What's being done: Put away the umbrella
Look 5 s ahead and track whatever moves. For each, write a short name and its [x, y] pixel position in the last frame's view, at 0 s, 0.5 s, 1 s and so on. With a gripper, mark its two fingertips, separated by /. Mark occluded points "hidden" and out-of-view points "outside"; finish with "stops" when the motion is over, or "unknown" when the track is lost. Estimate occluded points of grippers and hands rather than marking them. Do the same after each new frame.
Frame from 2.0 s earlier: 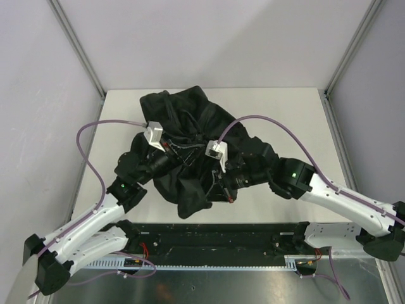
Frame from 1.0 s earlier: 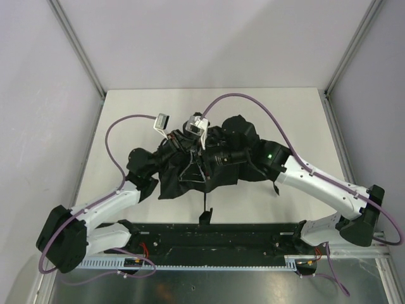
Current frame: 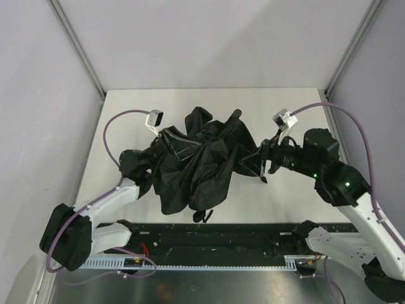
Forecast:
black folding umbrella: [202, 161] [199, 162] [194, 166] [190, 159] [191, 157] [193, 157] [192, 148] [198, 147] [219, 164] [237, 166] [231, 169]
robot's left gripper: [207, 142]/[204, 143] [206, 145]/[203, 147] [213, 153]/[209, 156] [217, 155]/[212, 161] [212, 148]/[207, 155] [218, 148]/[214, 154] [213, 145]/[210, 150] [217, 140]/[213, 146] [208, 140]/[212, 148] [175, 136]/[190, 141] [205, 174]/[219, 175]
robot's right gripper: [240, 161]/[251, 152] [221, 176]/[227, 160] [203, 179]/[204, 160] [191, 185]/[188, 164] [192, 189]/[186, 170] [199, 173]/[201, 152] [188, 173]/[189, 160] [196, 170]/[197, 160] [225, 173]/[227, 166] [237, 168]/[243, 164] [225, 168]/[230, 164]

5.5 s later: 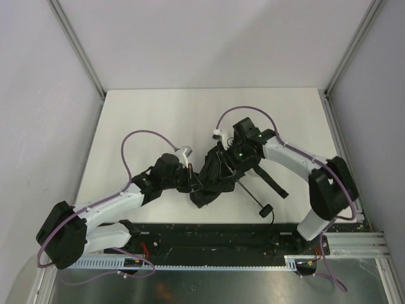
black folding umbrella: [225, 173] [229, 159] [233, 145] [254, 106] [224, 140] [215, 154] [214, 158] [214, 162] [215, 165] [215, 168] [216, 170]
robot's left gripper: [202, 186]/[202, 186] [175, 181]/[190, 180] [182, 156]/[197, 158] [167, 156]/[180, 160] [158, 166]/[168, 170] [167, 184]/[178, 175] [176, 201]/[183, 183] [183, 190]/[188, 173] [187, 183]/[194, 168] [192, 173]/[194, 169] [192, 172]/[195, 168]
robot's right gripper: [221, 176]/[224, 173] [222, 176]/[225, 173] [224, 153]/[229, 149] [248, 109]/[253, 105] [217, 174]/[218, 168] [213, 187]/[215, 181] [209, 192]/[211, 186] [205, 193]/[206, 189] [204, 192]/[205, 189] [204, 192]/[205, 188] [208, 179]/[219, 171]

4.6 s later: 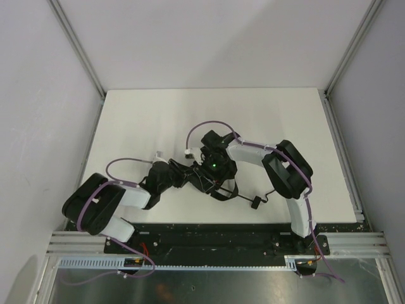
black folding umbrella: [215, 168] [216, 169] [218, 167] [219, 169] [219, 170] [223, 168] [225, 169] [225, 169] [225, 169] [223, 167] [222, 166]
robot's left gripper: [192, 174]/[195, 169] [192, 172]/[195, 168] [192, 173]/[195, 169] [193, 174]/[196, 169] [195, 176]/[198, 172] [198, 178]/[201, 173] [198, 179]/[202, 174] [198, 179]/[202, 175] [199, 179]/[203, 174] [194, 180]/[197, 175] [193, 182]/[196, 176]
robot's right gripper: [204, 191]/[206, 188] [216, 168]/[231, 162] [227, 191]/[241, 191] [229, 177]/[229, 177] [234, 145]/[234, 145] [230, 126]/[230, 126] [244, 119]/[244, 121] [269, 113]/[274, 122] [205, 187]/[216, 173] [203, 199]/[210, 184] [202, 191]/[209, 175]

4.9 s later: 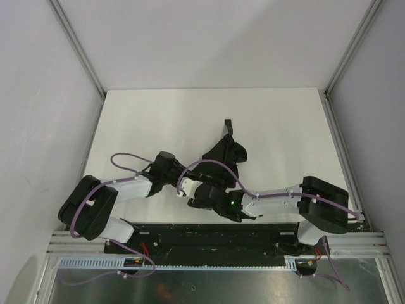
black folding umbrella: [222, 165] [222, 167] [220, 167] [217, 167] [215, 167] [216, 167] [217, 167] [218, 166] [219, 163] [219, 161] [217, 158]
robot's left gripper: [193, 181]/[196, 176] [193, 182]/[196, 176] [192, 183]/[196, 177] [180, 182]/[189, 168] [176, 184]/[185, 170] [193, 187]/[200, 171] [196, 178]/[199, 168] [198, 174]/[200, 169] [199, 173]/[202, 168] [196, 176]/[199, 171] [189, 178]/[198, 164]
robot's right gripper: [203, 195]/[209, 179] [201, 191]/[208, 174] [202, 189]/[205, 182] [200, 185]/[202, 180] [201, 182]/[202, 180] [202, 180]/[203, 179] [202, 180]/[203, 179] [203, 179]/[207, 176] [197, 184]/[206, 169] [203, 183]/[209, 172] [202, 177]/[204, 173]

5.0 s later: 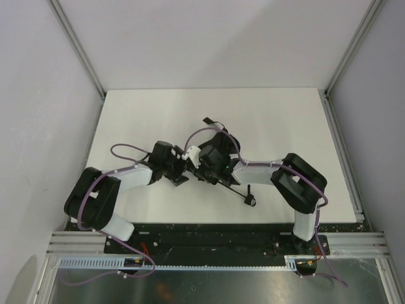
black folding umbrella: [217, 158] [211, 158] [212, 159] [213, 159] [216, 158] [215, 161] [214, 158] [212, 160] [212, 163] stops
robot's left gripper: [188, 178]/[198, 163] [183, 180]/[192, 164] [192, 173]/[200, 158] [197, 168]/[198, 164] [197, 171]/[200, 166] [197, 173]/[200, 168] [186, 175]/[195, 158] [190, 175]/[200, 160] [196, 169]/[197, 166] [196, 173]/[199, 169] [196, 176]/[198, 171]
robot's right gripper: [202, 176]/[204, 172] [199, 173]/[201, 171] [198, 175]/[199, 172] [199, 175]/[200, 172] [200, 182]/[211, 169] [201, 179]/[207, 170] [201, 172]/[203, 168] [198, 174]/[200, 172] [198, 177]/[200, 174] [196, 180]/[209, 164] [195, 184]/[204, 168]

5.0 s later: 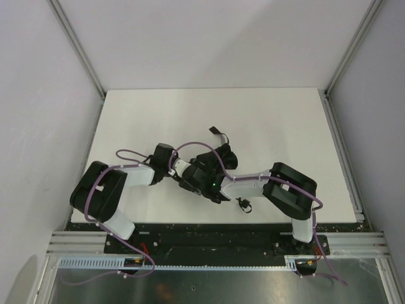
robot's left gripper: [196, 176]/[198, 171] [187, 178]/[194, 163] [183, 170]/[191, 153] [191, 175]/[199, 158] [191, 170]/[196, 159] [190, 173]/[195, 163] [189, 174]/[193, 166] [189, 171]/[193, 165] [185, 172]/[196, 156] [190, 175]/[197, 163] [192, 173]/[197, 166]
robot's right gripper: [197, 182]/[204, 169] [199, 175]/[202, 170] [198, 171]/[201, 167] [197, 172]/[199, 170] [197, 175]/[199, 172] [195, 178]/[203, 171] [194, 188]/[204, 171] [200, 177]/[202, 174] [194, 176]/[196, 174] [196, 178]/[198, 177] [197, 179]/[202, 176]

